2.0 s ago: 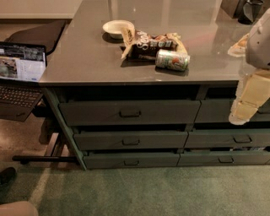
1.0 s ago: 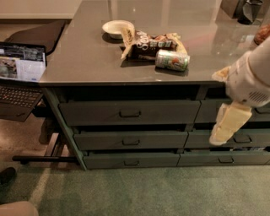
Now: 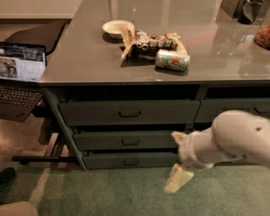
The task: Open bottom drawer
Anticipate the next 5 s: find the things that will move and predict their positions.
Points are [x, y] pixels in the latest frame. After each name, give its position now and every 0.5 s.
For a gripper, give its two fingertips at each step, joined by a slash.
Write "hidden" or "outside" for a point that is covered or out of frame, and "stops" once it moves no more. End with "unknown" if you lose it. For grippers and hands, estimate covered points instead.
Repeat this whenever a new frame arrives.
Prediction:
white gripper with beige fingers: [172, 134]/[167, 191] [166, 137]/[157, 190] [165, 138]/[154, 190] [165, 140]/[154, 189] [165, 147]/[153, 191] [164, 155]/[150, 193] [162, 158]/[146, 192] [160, 159]/[144, 190] [159, 159]/[143, 190] [157, 157]/[142, 188] [157, 157]/[142, 186]

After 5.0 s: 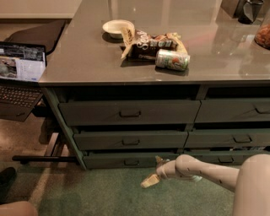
dark green drawer with black handle: [131, 160] [131, 160] [131, 160] [131, 160] [131, 160] [131, 160] [131, 160] [131, 162] [131, 164] stops
white gripper with beige fingers: [157, 157]/[142, 186] [153, 154]/[140, 182] [150, 152]/[136, 178] [147, 150]/[134, 175] [146, 150]/[132, 174] [145, 150]/[131, 173] [142, 150]/[130, 170] [140, 155]/[133, 167] [144, 157]/[136, 173] [150, 157]/[138, 181] [155, 161]/[143, 188]

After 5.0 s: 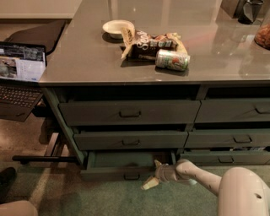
dark green drawer with black handle: [131, 166] [131, 167] [131, 169] [132, 173] [132, 177] [132, 178] [132, 178] [132, 179] [132, 181] [132, 184] [132, 189]
white gripper with beige fingers: [155, 161]/[143, 188] [156, 165]/[145, 188] [156, 169]/[148, 185] [159, 176]/[153, 192] [164, 179]/[158, 199] [166, 178]/[162, 207] [166, 177]/[162, 209] [161, 181]/[161, 212] [159, 188]/[162, 214] [158, 198]/[162, 214] [158, 211]/[161, 214]

